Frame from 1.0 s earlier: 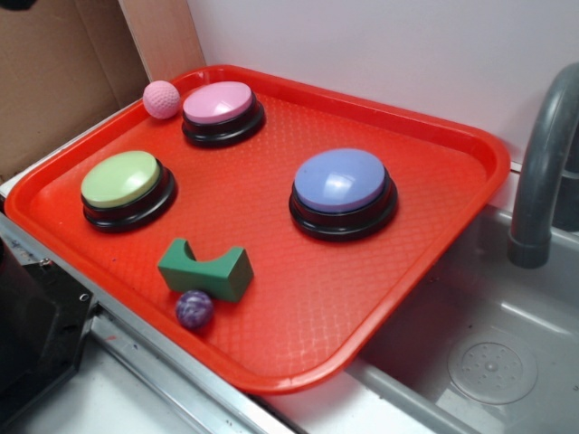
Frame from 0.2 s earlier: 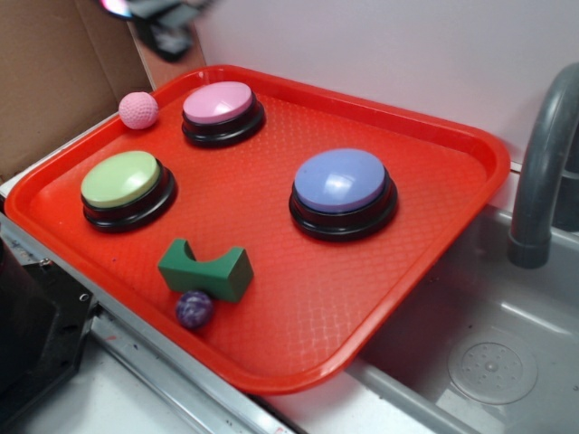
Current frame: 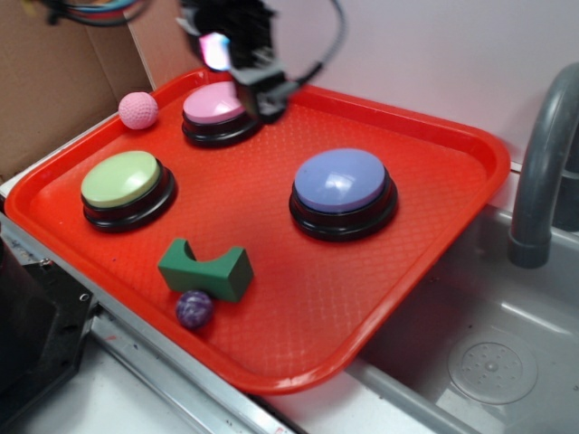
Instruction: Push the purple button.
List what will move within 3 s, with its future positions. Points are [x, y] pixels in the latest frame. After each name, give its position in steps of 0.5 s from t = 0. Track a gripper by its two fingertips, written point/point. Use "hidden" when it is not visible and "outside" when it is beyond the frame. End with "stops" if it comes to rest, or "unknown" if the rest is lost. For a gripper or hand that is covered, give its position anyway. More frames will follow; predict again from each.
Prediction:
robot's right gripper: [220, 65]/[262, 100] [327, 113]/[367, 146] [320, 133]/[361, 172] [332, 158]/[370, 197] [336, 159]/[373, 197] [321, 46]/[353, 85] outside/[335, 35]

